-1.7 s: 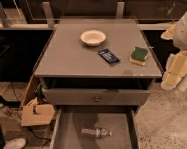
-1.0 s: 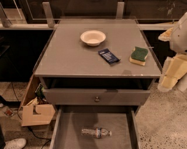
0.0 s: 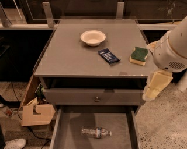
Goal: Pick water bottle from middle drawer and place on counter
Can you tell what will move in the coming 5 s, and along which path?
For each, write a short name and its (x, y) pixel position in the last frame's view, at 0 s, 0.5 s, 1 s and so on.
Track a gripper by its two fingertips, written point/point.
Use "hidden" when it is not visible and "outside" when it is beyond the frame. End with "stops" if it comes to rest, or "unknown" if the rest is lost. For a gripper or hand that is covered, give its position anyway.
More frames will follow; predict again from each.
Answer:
robot gripper with yellow fingers: (148, 98)/(147, 47) (143, 108)/(142, 54) (136, 117)/(134, 63) (131, 122)/(128, 70) (125, 131)/(121, 77) (117, 142)/(110, 88) (113, 146)/(105, 93) (108, 148)/(103, 97) (103, 147)/(100, 100) (101, 148)/(99, 104) (99, 148)/(98, 108)

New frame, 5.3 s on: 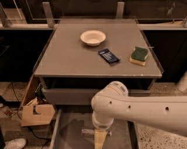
robot gripper with yellow fingers: (98, 148)/(97, 111) (92, 148)/(92, 113) (92, 148)/(92, 114) (92, 148)/(93, 115) (94, 147)/(94, 116) (93, 146)/(94, 116) (93, 147)/(94, 118) (93, 148)/(94, 120) (93, 148)/(94, 122) (94, 146)/(95, 127) (94, 142)/(95, 131)

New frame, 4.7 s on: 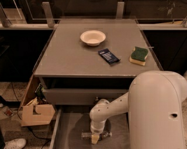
clear plastic water bottle: (96, 135) (96, 136) (97, 136) (99, 136) (102, 134) (104, 132) (106, 130) (108, 129) (107, 127) (105, 124) (101, 120)
robot gripper with yellow fingers: (94, 143)/(95, 130) (94, 142)/(95, 132) (95, 141)/(96, 133) (97, 141)/(99, 132) (100, 139)/(102, 130) (102, 138)/(104, 128) (105, 136)/(106, 126) (106, 136)/(108, 125) (105, 134)/(107, 124) (103, 132)/(104, 121) (100, 128)/(100, 117)

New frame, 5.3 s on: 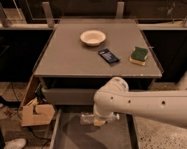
clear plastic water bottle: (98, 118) (90, 113) (86, 111) (86, 107) (83, 99) (82, 96) (80, 91) (75, 83) (73, 75) (72, 72) (70, 68)
robot gripper with yellow fingers: (98, 126)/(98, 114) (89, 121)/(89, 109) (87, 120)/(86, 108) (86, 115)/(85, 103) (83, 107)/(82, 94) (83, 103)/(81, 91) (82, 99)/(80, 86) (77, 91)/(75, 78) (75, 82)/(73, 69) (75, 80)/(72, 66) (73, 75)/(70, 62)

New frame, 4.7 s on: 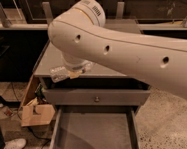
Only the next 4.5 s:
clear plastic water bottle: (72, 70) (70, 67) (68, 62) (67, 58) (67, 58) (65, 58) (62, 58) (60, 59) stops
robot gripper with yellow fingers: (74, 78)/(72, 65) (72, 74)/(69, 61) (70, 69)/(67, 57) (69, 65)/(66, 53) (68, 65)/(66, 53) (66, 65)/(64, 53) (63, 65)/(61, 53) (62, 65)/(59, 54) (62, 67)/(59, 52) (63, 69)/(59, 50)

